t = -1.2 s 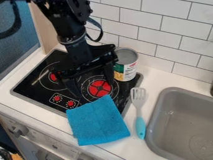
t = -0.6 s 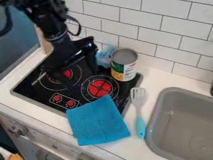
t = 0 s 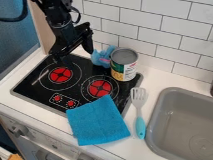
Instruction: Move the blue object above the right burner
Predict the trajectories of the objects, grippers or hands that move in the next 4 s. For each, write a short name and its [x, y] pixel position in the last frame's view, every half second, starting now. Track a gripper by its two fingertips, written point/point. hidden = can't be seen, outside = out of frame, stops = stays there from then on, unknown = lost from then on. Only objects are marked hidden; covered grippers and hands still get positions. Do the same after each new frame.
blue plush toy: [103, 57] [103, 57] [103, 57] [103, 58] [104, 61] [85, 45] [60, 51] [48, 68] [36, 85]
black robot gripper: [71, 68]/[91, 54] [83, 60]/[98, 46] [88, 63]/[100, 49] [91, 67]/[101, 54] [94, 68]/[100, 57] [75, 54]/[80, 43] [49, 59]/[55, 47] [36, 76]/[43, 63] [23, 93]/[31, 80]

